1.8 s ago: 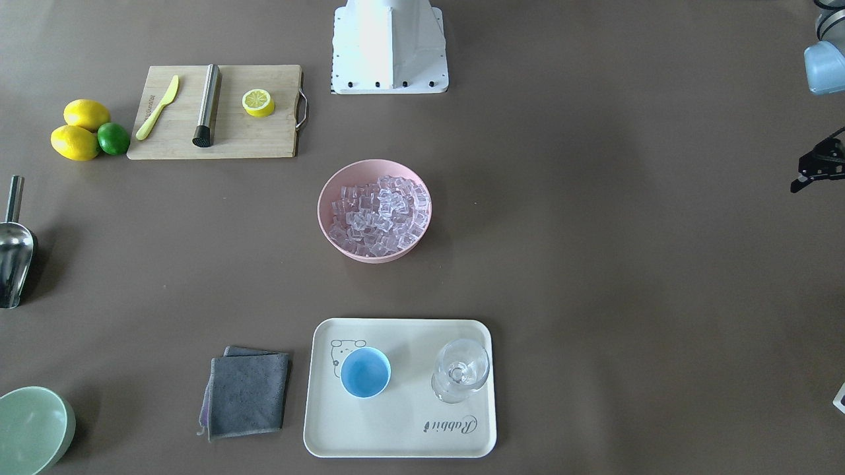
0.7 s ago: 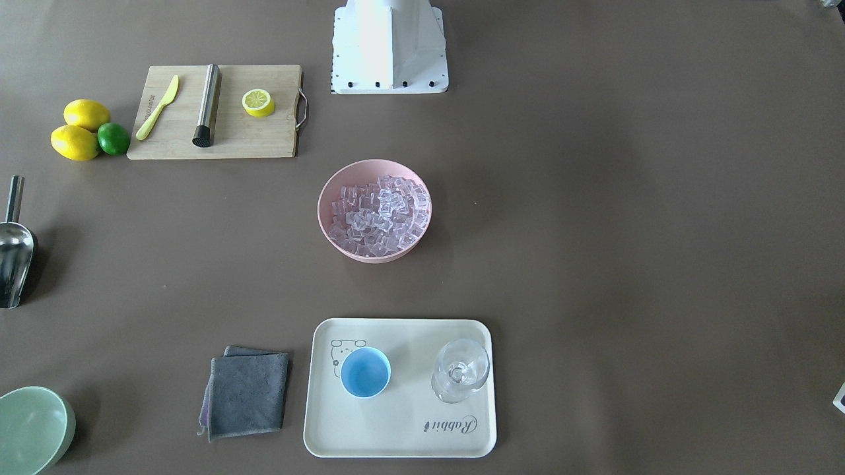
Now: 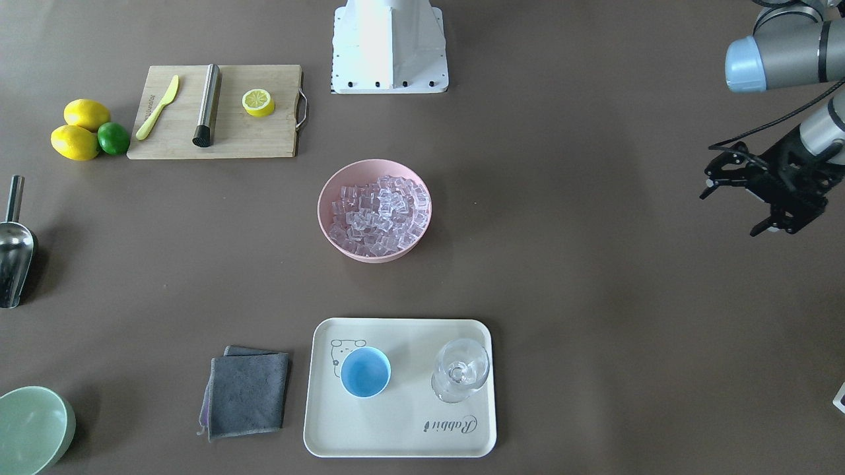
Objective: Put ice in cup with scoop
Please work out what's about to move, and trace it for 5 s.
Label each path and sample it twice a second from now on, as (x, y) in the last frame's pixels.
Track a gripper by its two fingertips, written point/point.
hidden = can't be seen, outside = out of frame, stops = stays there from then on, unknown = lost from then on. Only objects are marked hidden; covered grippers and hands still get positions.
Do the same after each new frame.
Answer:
metal ice scoop: (12, 251) (12, 251) (12, 251) (10, 251) (6, 252) (18, 247) (35, 240) (55, 230) (117, 204) (174, 189) (229, 178)
robot's left gripper: (761, 228)/(712, 194) (615, 221)/(588, 182) (548, 217)/(532, 179) (515, 233)/(507, 197) (476, 231)/(468, 193) (449, 228)/(443, 190) (436, 220)/(431, 183) (431, 217)/(427, 180) (431, 219)/(425, 182) (436, 226)/(429, 189) (447, 235)/(437, 197)
robot's right gripper: outside (15, 200)/outside (45, 199)/(2, 199) (38, 192)/(1, 194) (33, 199)/(20, 199) (41, 197)/(30, 198) (43, 181)/(30, 184) (50, 166)/(37, 171) (75, 147)/(63, 155) (123, 115)/(112, 124) (168, 114)/(160, 124)

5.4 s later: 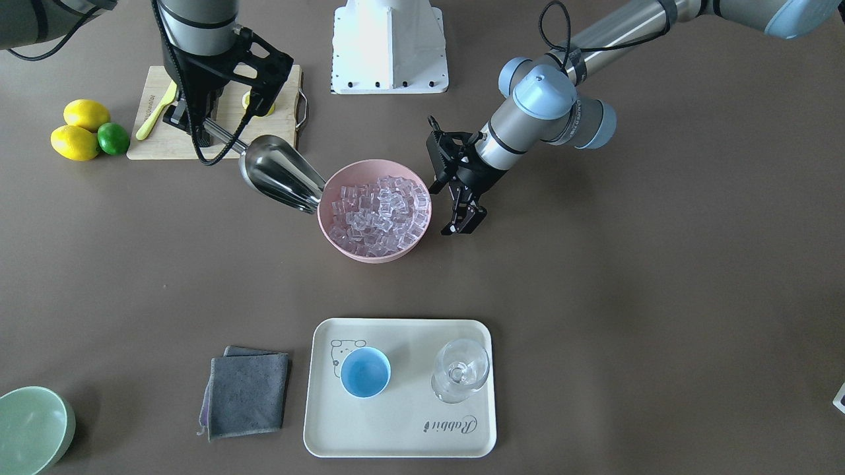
metal ice scoop: (275, 168) (293, 177) (312, 186) (333, 194) (344, 201) (353, 209) (357, 210) (359, 209) (362, 208) (359, 204) (357, 201)
portion of clear ice cubes: (374, 218) (374, 218) (374, 218) (374, 218) (379, 220) (385, 222) (389, 223) (391, 222) (393, 222) (390, 220) (387, 218)
robot's right gripper: (205, 125)/(198, 135) (232, 142)/(226, 153) (251, 147)/(247, 157) (272, 156)/(268, 167) (288, 163)/(284, 173) (295, 180)/(292, 190) (289, 189)/(285, 198) (301, 189)/(296, 198) (301, 183)/(296, 192) (300, 180)/(294, 188) (303, 175)/(296, 183)

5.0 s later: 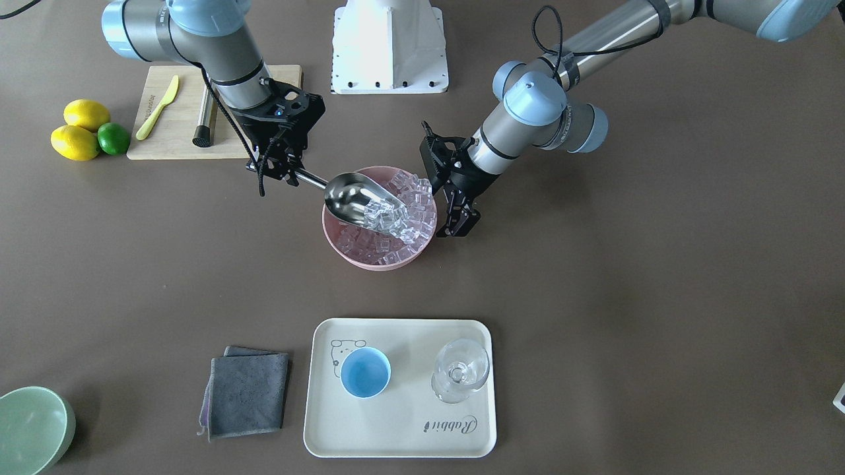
metal ice scoop: (357, 201) (336, 216) (322, 243) (310, 276) (312, 316) (323, 335) (326, 333) (320, 337) (324, 337) (325, 331) (256, 297)
portion of clear ice cubes: (387, 218) (362, 234) (346, 263) (334, 300) (334, 339) (343, 356) (345, 353) (342, 358) (349, 362) (361, 370) (365, 372)
robot's left gripper: (440, 236)/(428, 198) (438, 236)/(426, 198) (437, 235)/(426, 198) (444, 241)/(432, 203) (471, 242)/(457, 203) (483, 221)/(464, 181) (541, 216)/(506, 178) (671, 223)/(623, 191) (758, 219)/(705, 197) outside/(811, 180) outside
robot's right gripper: (303, 175)/(296, 183) (289, 181)/(280, 189) (276, 185)/(267, 194) (261, 206)/(250, 215) (270, 263)/(259, 272) (274, 267)/(263, 276) (272, 259)/(262, 269) (262, 266)/(252, 276) (263, 269)/(252, 279) (262, 265)/(251, 275) (219, 240)/(208, 251)

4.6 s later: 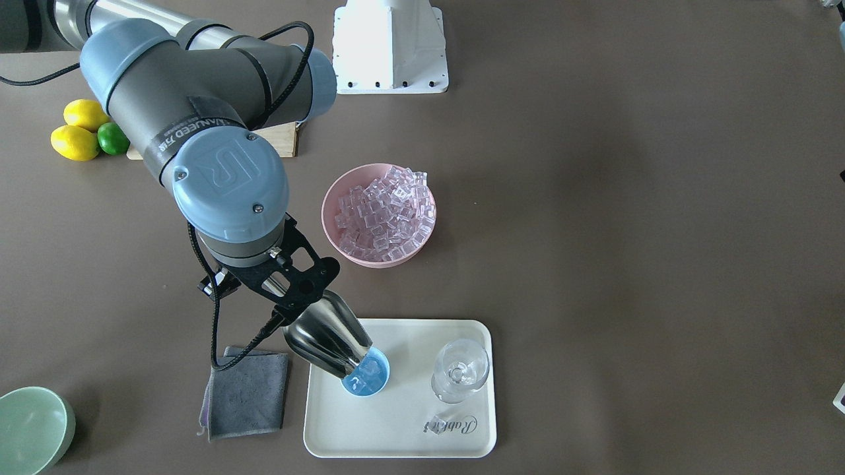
metal ice scoop: (325, 330) (233, 286) (131, 256) (23, 247) (0, 246) (4, 249) stops
robot's right gripper: (261, 262)/(250, 272) (195, 229)/(184, 239) (91, 180)/(77, 187) (29, 174)/(15, 176) (11, 187)/outside (10, 193)/outside (24, 188)/outside (9, 179)/outside outside outside outside

